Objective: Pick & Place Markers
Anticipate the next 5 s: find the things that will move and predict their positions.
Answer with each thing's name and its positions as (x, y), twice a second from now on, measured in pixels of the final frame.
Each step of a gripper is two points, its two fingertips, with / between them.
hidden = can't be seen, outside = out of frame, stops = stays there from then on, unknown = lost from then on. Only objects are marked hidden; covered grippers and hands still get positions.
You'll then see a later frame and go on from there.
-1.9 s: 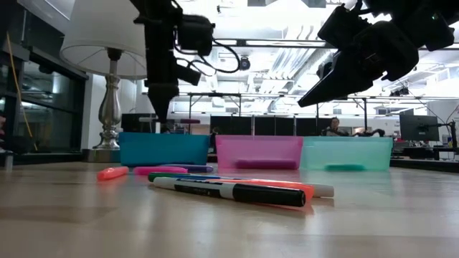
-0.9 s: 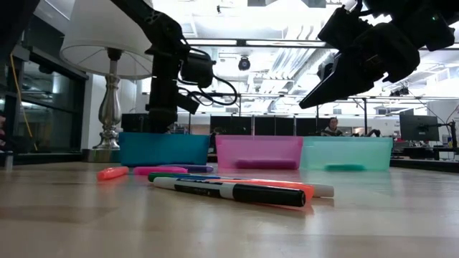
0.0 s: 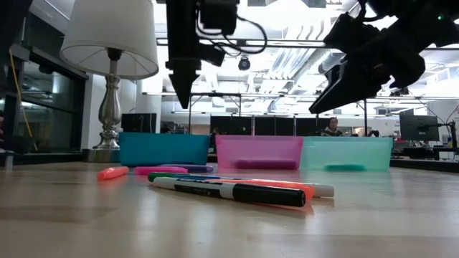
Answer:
purple highlighter: (185, 168) (185, 168) (185, 168) (185, 168) (185, 168) (185, 168) (191, 165) (224, 150) (256, 135) (311, 70) (315, 63)
robot's left gripper: (185, 107)/(185, 109) (182, 113)/(181, 115) (176, 141)/(175, 143) (179, 147)/(178, 149) (172, 172)/(169, 176) (174, 176)/(172, 178) (174, 178)/(173, 178) (186, 173)/(186, 173) (245, 145)/(245, 144) (305, 80)/(307, 78) (311, 72)/(313, 70)
robot's right gripper: (313, 111)/(309, 112) (342, 93)/(337, 94) (348, 94)/(343, 95) (349, 94)/(343, 96) (349, 95)/(343, 96) (349, 95)/(343, 96) (354, 110)/(348, 110) (349, 104)/(343, 105) (354, 102)/(348, 106) (337, 76)/(332, 82) (333, 49)/(327, 58)

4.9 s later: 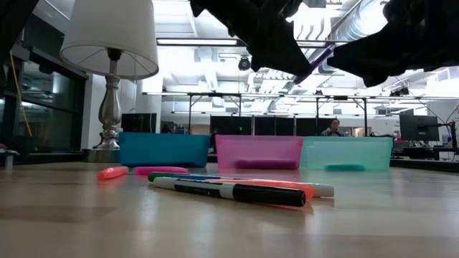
purple highlighter: (314, 64) (319, 55) (318, 57) (316, 64) (316, 81) hidden hidden hidden hidden hidden hidden
robot's left gripper: (309, 74)/(311, 72) (319, 62)/(321, 60) (319, 62)/(321, 59) (301, 78)/(303, 76) (249, 109)/(251, 108) (225, 122)/(226, 121) (190, 96)/(190, 92) (165, 90)/(164, 85) (160, 89)/(160, 83) (144, 116)/(145, 112) (116, 121)/(116, 119)
robot's right gripper: (333, 52)/(327, 61) (322, 35)/(318, 43) (317, 43)/(316, 45) (316, 52)/(315, 54) (312, 69)/(312, 70) (318, 90)/(318, 90) (324, 109)/(323, 109) (334, 139)/(333, 139) (336, 151)/(333, 150) (333, 131)/(330, 129) (319, 86)/(316, 87)

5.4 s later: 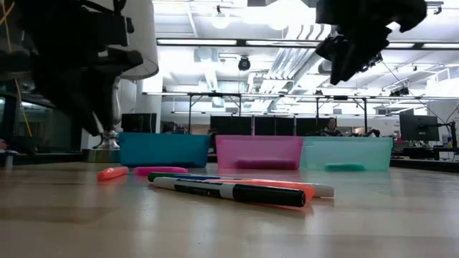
orange highlighter: (113, 173) (113, 173) (113, 173) (113, 173) (112, 173) (110, 173) (100, 174) (109, 175) (184, 129) (283, 56) (309, 6)
pink highlighter: (161, 171) (161, 171) (161, 169) (160, 171) (159, 171) (159, 171) (159, 171) (159, 171) (189, 169) (228, 168) (227, 167)
robot's left gripper: (110, 130)/(99, 134) (117, 148)/(105, 150) (134, 160)/(107, 166) (134, 170)/(106, 176) (126, 174)/(94, 179) (113, 185)/(79, 189) (97, 195)/(80, 196) (99, 196)/(93, 197) (200, 137)/(196, 139) (296, 50)/(295, 50) outside
robot's right gripper: (341, 81)/(333, 84) (359, 86)/(349, 90) (366, 83)/(354, 87) (369, 81)/(358, 86) (368, 81)/(357, 86) (371, 80)/(360, 84) (378, 76)/(366, 81) (367, 88)/(356, 92) (358, 120)/(350, 124) (337, 90)/(331, 94) (317, 37)/(314, 41)

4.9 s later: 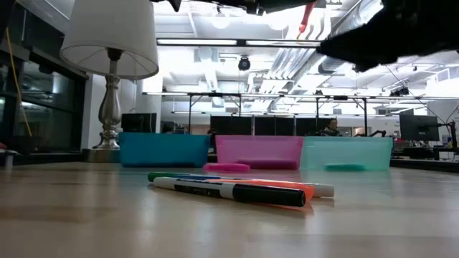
orange highlighter: (309, 7) (308, 3) hidden hidden (307, 33) (316, 54) (328, 81) (335, 111) (336, 138) hidden hidden
robot's left gripper: outside outside outside outside (305, 19)/(308, 17) (240, 68)/(239, 67) (198, 115)/(194, 116) (222, 118)/(220, 122) (224, 116)/(222, 120) (223, 122)/(221, 127) (224, 124)/(222, 129)
robot's right gripper: (319, 46)/(316, 50) (305, 6)/(302, 12) (289, 2)/(287, 7) (289, 2)/(288, 3) (286, 38)/(286, 39) (299, 91)/(299, 91) (327, 100)/(327, 100) (340, 130)/(340, 130) (343, 157)/(342, 157) (346, 158)/(345, 157) (339, 139)/(337, 137)

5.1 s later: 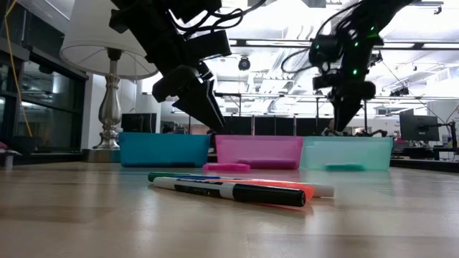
robot's left gripper: (224, 124)/(222, 129) (221, 135)/(217, 143) (229, 148)/(225, 154) (227, 151)/(222, 156) (228, 159)/(224, 166) (226, 161)/(220, 167) (223, 173)/(217, 179) (218, 173)/(211, 178) (221, 177)/(217, 180) (220, 176)/(220, 180) (209, 195)/(210, 201)
robot's right gripper: (338, 132)/(336, 131) (345, 90)/(343, 94) (362, 53)/(355, 63) (372, 44)/(362, 54) (378, 38)/(367, 50) (384, 34)/(370, 47) (390, 32)/(375, 45) (390, 35)/(375, 47) (390, 35)/(376, 47) (393, 34)/(378, 47) (393, 42)/(376, 52)

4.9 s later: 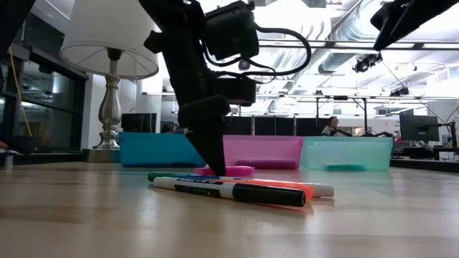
pink highlighter: (224, 171) (224, 171) (265, 137) (306, 102) (334, 73) (340, 60) (342, 59) (341, 61) (338, 70) (335, 89) (333, 109)
robot's left gripper: (211, 194)/(212, 200) (209, 197)/(209, 201) (211, 199)/(210, 200) (282, 152)/(283, 152) (334, 72)/(335, 71) (341, 63)/(342, 62) (341, 63)/(343, 62) (336, 68)/(341, 66) (271, 104)/(275, 106) (233, 122)/(235, 126) (207, 145)/(207, 151)
robot's right gripper: (395, 37)/(378, 49) (380, 54)/(366, 57) (385, 108)/(371, 115) (379, 117)/(368, 124) (364, 65)/(354, 76) (354, 49)/(346, 60) (347, 44)/(341, 52) (344, 47)/(343, 49) (335, 60)/(335, 61) (309, 69)/(310, 70) (320, 99)/(321, 99)

